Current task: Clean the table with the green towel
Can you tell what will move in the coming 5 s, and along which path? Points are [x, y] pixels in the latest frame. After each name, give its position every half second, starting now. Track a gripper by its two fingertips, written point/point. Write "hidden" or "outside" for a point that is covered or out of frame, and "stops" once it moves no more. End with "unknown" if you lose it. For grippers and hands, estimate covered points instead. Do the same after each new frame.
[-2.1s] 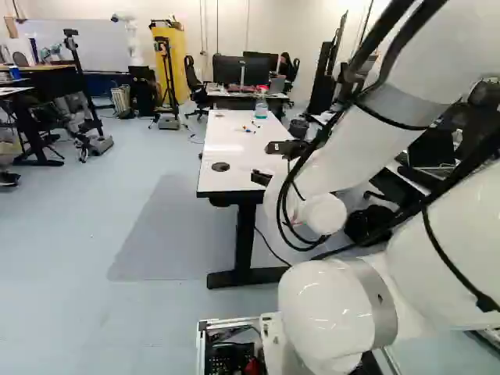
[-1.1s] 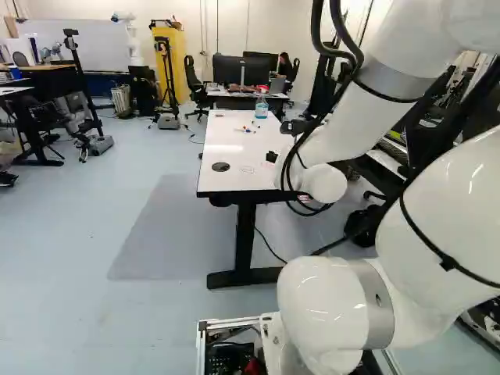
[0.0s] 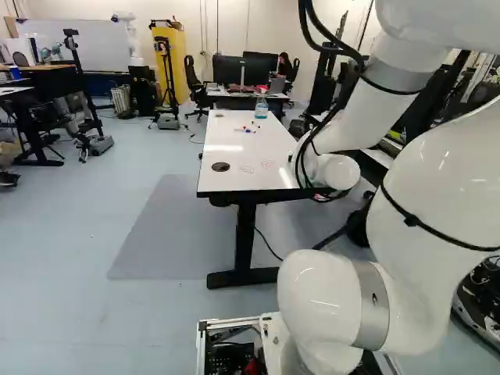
green towel: [311, 173] [311, 173] [311, 173] [311, 173] [311, 173] [311, 172] [312, 171] [312, 170] [310, 167] [305, 163] [300, 160]
robot's right gripper: [295, 159]/[327, 164] [298, 157]/[328, 162] [297, 160]/[327, 164] [297, 162]/[326, 166] [296, 165]/[326, 169] [300, 166]/[321, 169] [309, 168]/[311, 168] [310, 163]/[313, 163] [311, 156]/[314, 157] [306, 150]/[308, 150] [298, 151]/[300, 151]

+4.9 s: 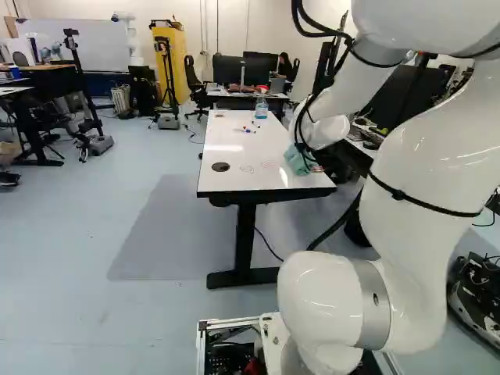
green towel: [301, 159] [297, 161] [294, 163] [293, 164] [293, 164] [293, 164] [291, 163] [283, 161] [273, 161] [267, 164] [272, 167]
robot's right gripper: [300, 150]/[302, 151] [294, 152]/[296, 153] [291, 157]/[293, 157] [290, 160]/[292, 160] [290, 162]/[292, 162] [290, 163]/[292, 163] [289, 162]/[291, 162] [280, 159]/[282, 159] [270, 159]/[272, 159] [264, 162]/[266, 162] [269, 167]/[271, 167]

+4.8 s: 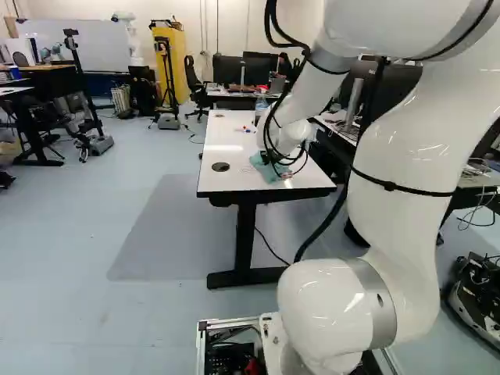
green towel: [269, 166] [277, 168] [282, 167] [280, 165] [275, 164] [270, 166] [271, 167] [275, 168] [279, 166] [288, 164] [296, 164]
robot's right gripper: [266, 165]/[268, 165] [275, 168]/[277, 168] [283, 167]/[285, 167] [279, 162]/[281, 162] [269, 161]/[271, 160] [265, 164]/[267, 164] [272, 168]/[274, 168] [273, 165]/[275, 165] [279, 162]/[281, 162] [289, 158]/[292, 158] [298, 158]/[300, 158]

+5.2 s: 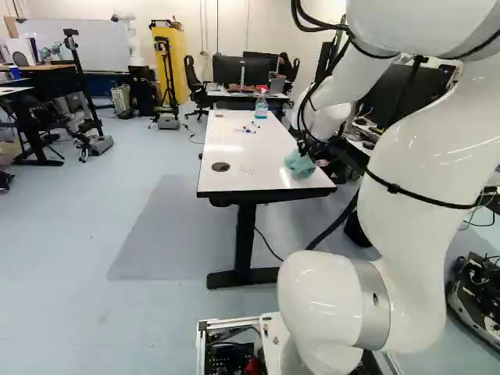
green towel: [300, 164] [296, 162] [287, 160] [276, 159] [267, 156] [262, 156] [260, 157] stops
robot's right gripper: [302, 157]/[304, 157] [297, 155]/[299, 155] [286, 153]/[288, 153] [275, 151]/[277, 151] [265, 148]/[267, 147] [261, 150]/[263, 150] [258, 150]/[260, 150] [255, 156]/[257, 156] stops

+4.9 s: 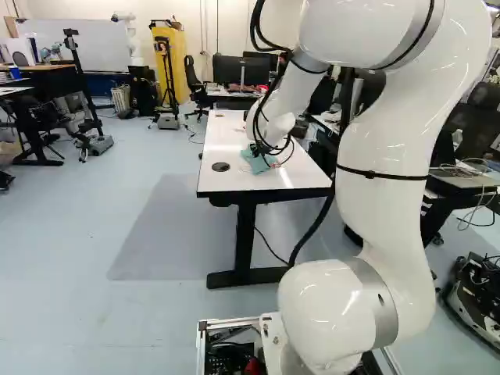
green towel: [258, 159] [253, 159] [245, 161] [244, 165] [251, 169] [258, 169] [262, 166] [258, 164] [250, 163] [247, 166] [252, 167]
robot's right gripper: [255, 158]/[257, 158] [250, 157]/[251, 157] [240, 159]/[242, 158] [239, 164]/[241, 163] [246, 168]/[248, 168] [258, 170]/[260, 169] [264, 166]/[266, 165] [258, 161]/[260, 161] [248, 161]/[250, 161] [243, 165]/[245, 164] [247, 170]/[249, 170]

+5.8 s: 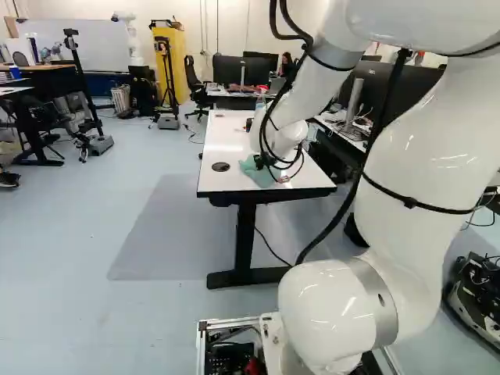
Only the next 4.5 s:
green towel: [259, 170] [260, 166] [263, 165] [269, 164] [276, 164] [278, 164] [289, 165] [300, 166] [308, 168] [311, 170]
robot's right gripper: [259, 169]/[261, 169] [260, 161]/[262, 161] [264, 159]/[266, 159] [270, 158]/[272, 158] [277, 157]/[279, 157] [278, 157]/[280, 157] [289, 157]/[291, 157] [301, 159]/[303, 159] [313, 160]/[315, 160] [307, 159]/[321, 161]

